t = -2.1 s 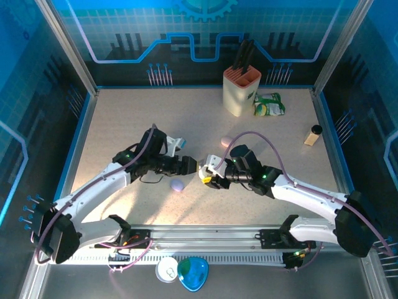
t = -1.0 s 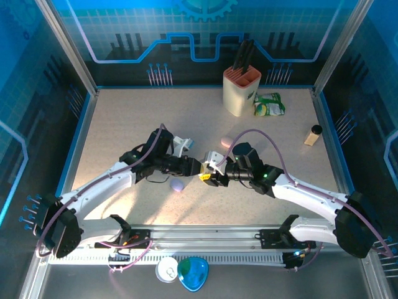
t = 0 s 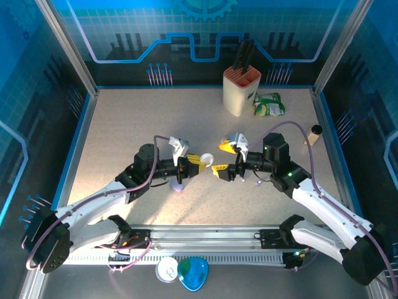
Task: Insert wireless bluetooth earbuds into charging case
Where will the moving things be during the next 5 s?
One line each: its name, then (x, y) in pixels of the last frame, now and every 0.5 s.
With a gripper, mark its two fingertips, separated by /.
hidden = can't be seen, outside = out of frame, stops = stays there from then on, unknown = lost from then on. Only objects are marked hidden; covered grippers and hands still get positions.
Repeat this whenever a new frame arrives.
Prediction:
white charging case: (206, 160) (208, 163) (208, 163) (203, 162) (195, 160) (188, 159) (189, 161) (189, 162) (186, 157) (174, 151) (164, 151)
robot's left gripper: (203, 160)/(204, 163) (205, 163)/(205, 166) (206, 162)/(207, 165) (202, 168)/(203, 171) (192, 168)/(193, 170) (185, 161)/(186, 163) (186, 163)/(187, 166) (188, 165)/(189, 167) (186, 161)/(187, 163) (171, 153)/(173, 155) (163, 155)/(165, 157)
robot's right gripper: (213, 163)/(221, 146) (212, 158)/(220, 143) (210, 160)/(218, 144) (215, 145)/(228, 135) (217, 153)/(230, 151) (204, 163)/(217, 160) (202, 167)/(213, 164) (207, 175)/(218, 172) (211, 181)/(222, 178) (211, 177)/(220, 171) (212, 179)/(217, 172)

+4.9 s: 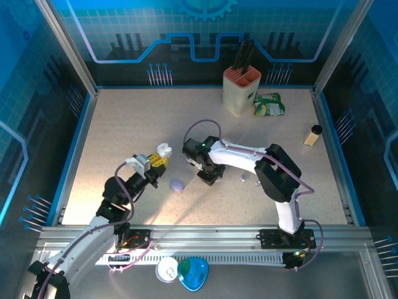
white charging case: (164, 151) (165, 152) (165, 153) (165, 153) (165, 153) (174, 154) (186, 157) (196, 160) stops
white earbud: hidden hidden hidden hidden hidden hidden (206, 155) (200, 157) (196, 158) stops
robot's left gripper: (162, 154)/(164, 156) (163, 156)/(165, 158) (163, 156)/(165, 158) (163, 156)/(165, 158) (163, 157)/(165, 158) (171, 159)/(173, 160) (186, 160)/(187, 162) (194, 162)/(196, 164) stops
robot's right gripper: (212, 179)/(218, 172) (212, 179)/(215, 173) (213, 179)/(216, 174) (215, 178)/(216, 175) (221, 173)/(223, 171) (218, 161)/(221, 159) (209, 150)/(210, 149) (202, 150)/(203, 148) (196, 152)/(197, 151) stops

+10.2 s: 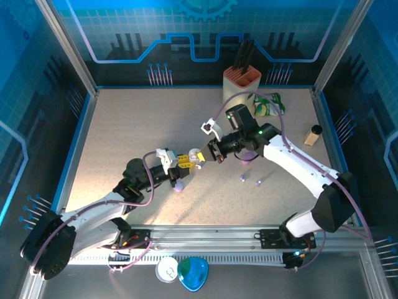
white charging case: (195, 156) (192, 154) (181, 152) (176, 152) (175, 152) stops
white earbud: (197, 159) (194, 157) (183, 154) (179, 153) (178, 154) stops
white earbud: (198, 166) (198, 166) (198, 166) (198, 166) (198, 167) (199, 170) (204, 178) (204, 178) (204, 178) hidden (205, 179)
robot's left gripper: (193, 158)/(194, 161) (190, 157)/(192, 160) (177, 154)/(179, 156) (174, 156)/(176, 158) (172, 155)/(174, 157) stops
robot's right gripper: (199, 155)/(199, 154) (199, 153)/(202, 150) (207, 146)/(219, 143) (192, 161)/(204, 158) (185, 163)/(196, 160) (185, 173)/(194, 168) (193, 183)/(200, 177) (198, 172)/(212, 165) (200, 177)/(212, 169) (205, 179)/(214, 173) (201, 173)/(208, 169)

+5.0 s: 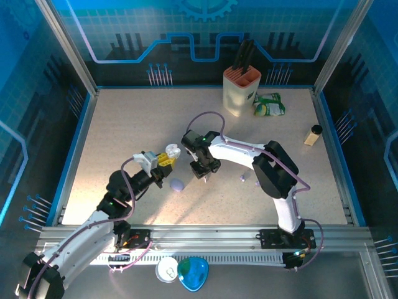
white charging case: (173, 151) (173, 151) (173, 152) (175, 152) (178, 152) (181, 153) (180, 153) (179, 152) stops
white earbud: (175, 153) (175, 153) (176, 154) (177, 154) (180, 154) (183, 155) (183, 155) (182, 154) (181, 154) hidden hidden
robot's right gripper: (201, 173)/(208, 169) (204, 176)/(209, 173) (204, 175)/(208, 174) (206, 163)/(210, 162) (202, 141)/(205, 139) (187, 133)/(191, 131) (183, 141)/(186, 139) (181, 142)/(185, 140) (180, 143)/(183, 141) (178, 143)/(183, 140) (175, 145)/(185, 139)

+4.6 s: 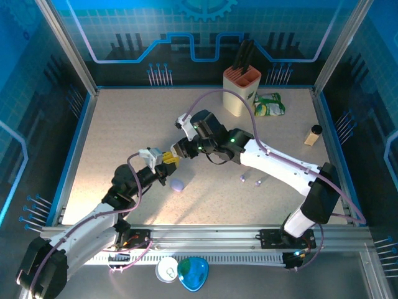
white charging case: (177, 151) (177, 151) (177, 151) (178, 152) (178, 152) (179, 152) (180, 151) (180, 149) (182, 149) (184, 152) (185, 156)
robot's right gripper: (177, 145)/(183, 140) (175, 145)/(186, 138) (180, 141)/(193, 136) (182, 143)/(194, 139) (177, 144)/(189, 140) (189, 142)/(193, 141) (186, 146)/(188, 145) (186, 143)/(190, 142) (183, 137)/(193, 133) (176, 146)/(185, 141) (180, 149)/(187, 145)

